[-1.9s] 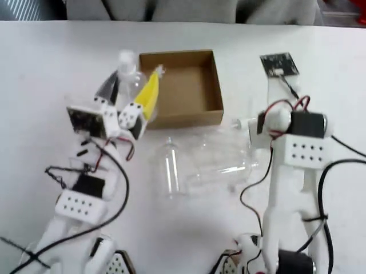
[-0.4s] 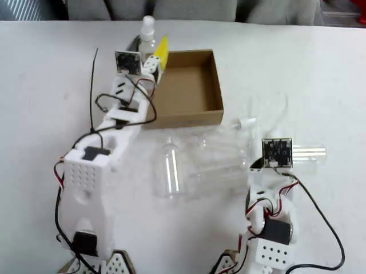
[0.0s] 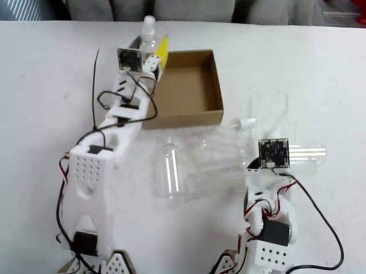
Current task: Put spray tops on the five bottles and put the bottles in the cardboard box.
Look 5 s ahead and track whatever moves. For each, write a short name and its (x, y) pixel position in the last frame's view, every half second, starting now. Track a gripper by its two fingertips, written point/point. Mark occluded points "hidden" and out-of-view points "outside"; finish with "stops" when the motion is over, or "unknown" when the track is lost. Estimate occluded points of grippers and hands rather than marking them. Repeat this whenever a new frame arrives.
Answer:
left gripper: (140, 35)/(166, 35) (137, 39)/(162, 38) (139, 37)/(162, 38) (138, 39)/(168, 43) (138, 41)/(173, 48) (135, 38)/(174, 43) (128, 47)/(166, 52) (115, 76)/(142, 78) (117, 119)/(136, 122) (139, 140)/(161, 143) (133, 115)/(160, 115)

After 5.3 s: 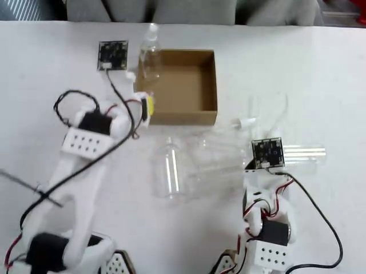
clear bottle with spray top: (150, 52) (150, 52) (150, 52) (149, 55) (155, 59) (154, 63) (153, 66) (154, 69) (155, 72) stops
cardboard box: (177, 87) (177, 87) (177, 87) (177, 88) (180, 94) (179, 99) (178, 103) (179, 105) stops
clear plastic bottle: (170, 169) (170, 169) (170, 169) (170, 169) (170, 169) (170, 170) (170, 171) (169, 173) stops
clear plastic bottle: (221, 145) (221, 145) (221, 145) (221, 145) (222, 149) (223, 151) (223, 153) (224, 156) stops
clear plastic bottle: (222, 174) (222, 174) (222, 174) (222, 174) (222, 174) (222, 177) (222, 180) (222, 183) stops
white spray top: (245, 123) (245, 123) (245, 123) (245, 123) (245, 124) (246, 125) (247, 126) (249, 128) stops
left gripper: (132, 96)/(152, 98) (130, 91)/(148, 90) (132, 95)/(149, 96) (139, 102)/(152, 105) (140, 106)/(148, 108) (139, 109)/(147, 112) (138, 112)/(147, 115) (136, 114)/(152, 118) (135, 116)/(157, 120) (130, 117)/(156, 125) (134, 142)/(162, 154)

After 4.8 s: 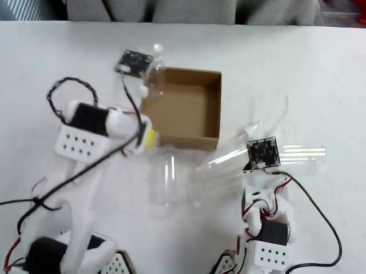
clear plastic bottle: (168, 176) (168, 176) (168, 176) (168, 176) (168, 176) (168, 176) (168, 176) (168, 176) (166, 176) (163, 177) (155, 178)
left gripper: (127, 129)/(157, 139) (145, 163)/(170, 175) (147, 162)/(176, 171) (149, 162)/(182, 167) (150, 160)/(186, 163) (150, 158)/(187, 159) (149, 153)/(188, 154) (150, 152)/(187, 153) (150, 159)/(184, 160) (149, 164)/(182, 165) (141, 165)/(174, 166)

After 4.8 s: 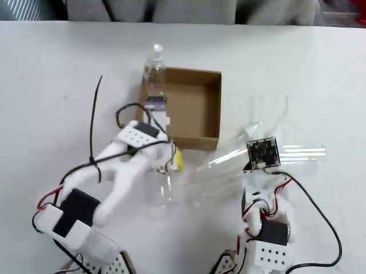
clear plastic bottle: (162, 178) (146, 178) (129, 179) (130, 182) (132, 182) (131, 181) (132, 180) (133, 180) (134, 180) (133, 179) (126, 173)
left gripper: (148, 165)/(181, 166) (132, 164)/(164, 166) (115, 165)/(146, 167) (113, 168)/(155, 172) (114, 166)/(156, 164) (115, 172)/(150, 168) (117, 171)/(148, 167) (118, 170)/(150, 168) (119, 169)/(151, 169) (118, 167)/(151, 170) (112, 164)/(145, 167)

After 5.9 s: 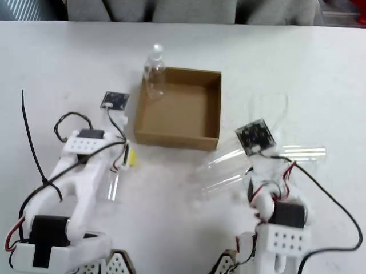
clear bottle with spray top: (155, 72) (155, 72) (155, 72) (154, 71) (150, 66) stops
cardboard box: (180, 108) (180, 108) (180, 108) (178, 107) (174, 102) stops
clear plastic bottle: (225, 158) (226, 157) (229, 156) (228, 153) (219, 150) stops
clear plastic bottle: (222, 186) (222, 186) (222, 185) (222, 182) (219, 179) (221, 178) stops
white spray top: (250, 130) (250, 130) (250, 130) (250, 129) (242, 122) stops
right gripper: (251, 168)/(263, 162) (253, 179)/(257, 159) (252, 182)/(253, 159) (253, 184)/(254, 160) (250, 179)/(250, 159) (263, 178)/(265, 162) (297, 180)/(304, 167) (341, 187)/(353, 179) outside outside outside

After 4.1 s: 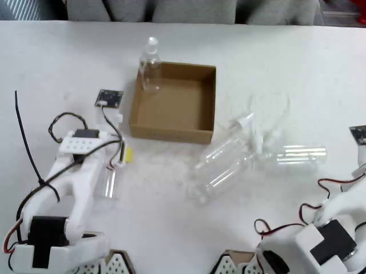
clear plastic bottle: (112, 159) (112, 159) (112, 159) (112, 159) (112, 159) (106, 155) (92, 142) (80, 124) (124, 117) (149, 136) (164, 148)
white spray top: hidden hidden hidden hidden hidden hidden hidden hidden (337, 73) (279, 47) (230, 38)
left gripper: (98, 154)/(131, 157) (98, 154)/(131, 157) (98, 154)/(131, 157) (98, 154)/(131, 157) (98, 154)/(131, 157) (92, 150)/(126, 153) (78, 130)/(114, 132) (63, 97)/(101, 95) (118, 88)/(157, 95) (143, 113)/(180, 122) (159, 128)/(193, 139)
right gripper: outside outside outside outside outside outside outside (339, 122)/(356, 127) (323, 66)/(348, 75) (263, 37)/(293, 42) (214, 28)/(245, 29)

